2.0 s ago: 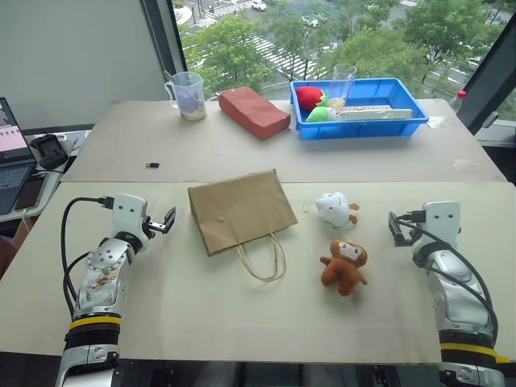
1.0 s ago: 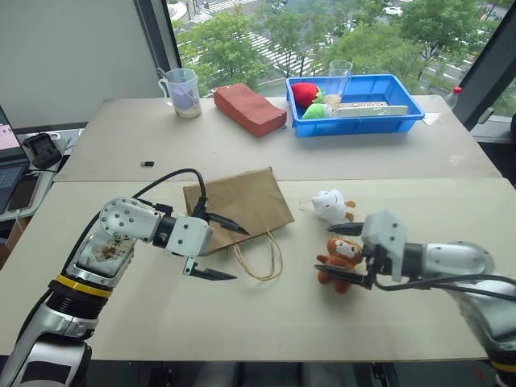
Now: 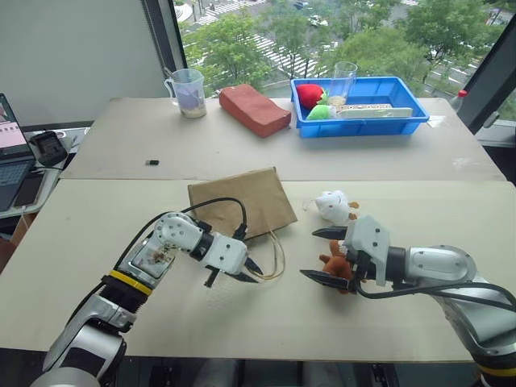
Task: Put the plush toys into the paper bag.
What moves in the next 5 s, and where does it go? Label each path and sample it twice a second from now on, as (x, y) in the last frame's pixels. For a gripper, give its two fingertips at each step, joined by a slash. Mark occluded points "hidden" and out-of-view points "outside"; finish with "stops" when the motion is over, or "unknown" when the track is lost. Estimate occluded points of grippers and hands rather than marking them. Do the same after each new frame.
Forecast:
brown paper bag: (242, 212) (242, 212) (242, 212) (242, 212) (242, 212) (242, 212) (242, 210) (240, 210) (235, 208) (230, 207) (224, 197)
brown monkey plush toy: (343, 266) (343, 266) (343, 266) (343, 266) (343, 266) (343, 266) (343, 266) (342, 266) (341, 265) (339, 264) (333, 263)
white plush toy: (335, 208) (335, 208) (335, 208) (335, 208) (335, 208) (335, 208) (335, 208) (334, 208) (332, 207) (330, 206) (323, 205)
left gripper: (263, 274)/(260, 282) (266, 272)/(261, 281) (266, 270)/(256, 288) (264, 274)/(257, 287) (266, 272)/(265, 276) (272, 264)/(260, 286) (266, 273)/(262, 278) (269, 257)/(268, 259) (272, 228)/(271, 231) (276, 199)/(275, 202) (252, 146)/(252, 150)
right gripper: (299, 271)/(311, 234) (299, 275)/(312, 236) (299, 278)/(310, 239) (298, 282)/(308, 242) (298, 283)/(308, 243) (298, 283)/(308, 243) (298, 283)/(308, 243) (286, 270)/(296, 236) (264, 244)/(275, 221) (243, 219)/(255, 207) (234, 219)/(246, 205)

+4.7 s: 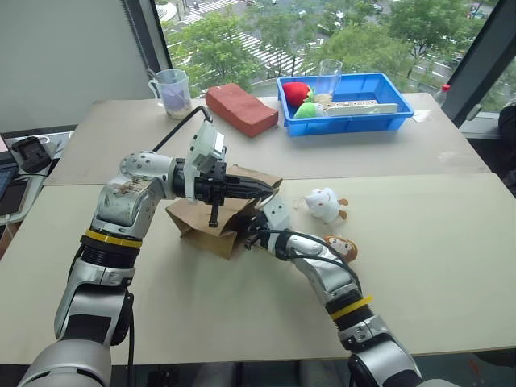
brown paper bag: (225, 210) (223, 188) (221, 172) (222, 174) (226, 182) (231, 179) (234, 180) (233, 180) (228, 182) (224, 183) (222, 185)
brown monkey plush toy: (333, 263) (333, 263) (333, 263) (333, 263) (335, 263) (338, 262) (341, 260) (330, 242) (285, 208) (237, 195) (225, 197)
left gripper: (273, 189)/(272, 193) (238, 117)/(239, 121) (207, 63)/(208, 67) (199, 68)/(199, 73) (218, 117)/(218, 121) (230, 140)/(230, 143) (231, 143)/(231, 147) (232, 143)/(232, 146) (235, 138)/(235, 141) (240, 132)/(241, 136) (242, 133)/(243, 137)
right gripper: (233, 223)/(247, 210) (235, 216)/(246, 203) (236, 212)/(246, 198) (239, 212)/(248, 199) (246, 208)/(261, 194) (283, 228)/(303, 208) (325, 264)/(341, 241) (319, 244)/(328, 229) (280, 207)/(286, 199) (228, 193)/(239, 182) (224, 196)/(244, 179)

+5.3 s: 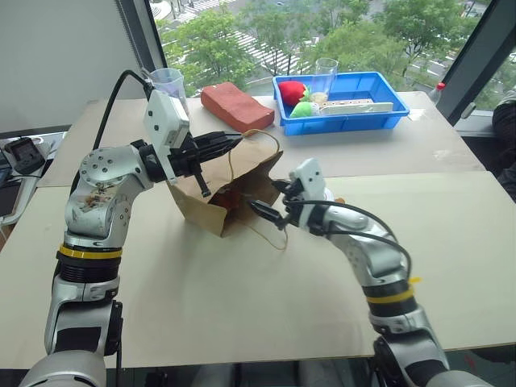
brown paper bag: (225, 187) (229, 185) (230, 186) (228, 187) (229, 187) (228, 189) (227, 189) (233, 184) (239, 179) (249, 182) (244, 198)
brown monkey plush toy: (226, 199) (229, 198) (230, 199) (228, 199) (229, 200) (228, 203) (229, 205) (236, 200) (244, 194) hidden hidden
white plush toy: (322, 205) (324, 205) (323, 200) (298, 192) (257, 189) (256, 193) (256, 197) (262, 189) (268, 181) (263, 167) hidden
left gripper: (241, 135)/(242, 138) (242, 137)/(243, 140) (242, 137)/(242, 141) (243, 138)/(244, 141) (246, 137)/(247, 140) (247, 137)/(248, 140) (248, 138)/(249, 141) (255, 129)/(255, 133) (261, 120)/(261, 124) (281, 92)/(282, 95) (261, 132)/(261, 136)
right gripper: (247, 201)/(269, 182) (304, 211)/(324, 193) (308, 202)/(321, 192) (289, 192)/(298, 186) (249, 191)/(259, 183) (249, 203)/(265, 189) (253, 227)/(274, 205) (265, 219)/(277, 206) (277, 210)/(281, 207) (271, 151)/(274, 148) (251, 181)/(254, 179)

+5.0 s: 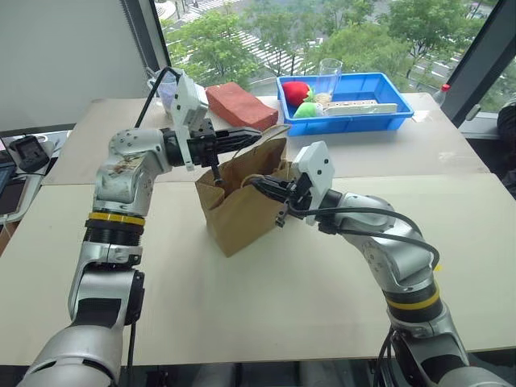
brown paper bag: (244, 198) (245, 197) (251, 200) (257, 199) (259, 201) (261, 203) (264, 205) (273, 203) (290, 235) stops
white plush toy: hidden hidden (270, 187) (274, 188) (276, 189) (277, 190) (278, 190) hidden (322, 222) (324, 226) (318, 232)
left gripper: (261, 132)/(261, 136) (245, 139)/(250, 148) (211, 130)/(230, 162) (203, 183)/(213, 215) (213, 190)/(227, 220) (223, 197)/(241, 224) (233, 204)/(248, 220) (246, 202)/(248, 204) (252, 222)/(254, 224) (245, 204)/(247, 220) (224, 178)/(228, 213)
right gripper: (251, 181)/(254, 179) (254, 186)/(259, 176) (264, 205)/(273, 167) (272, 209)/(272, 164) (267, 214)/(268, 166) (262, 218)/(264, 167) (262, 218)/(266, 165) (281, 202)/(285, 150) (343, 169)/(340, 115) (343, 184)/(346, 136) (351, 192)/(359, 149)

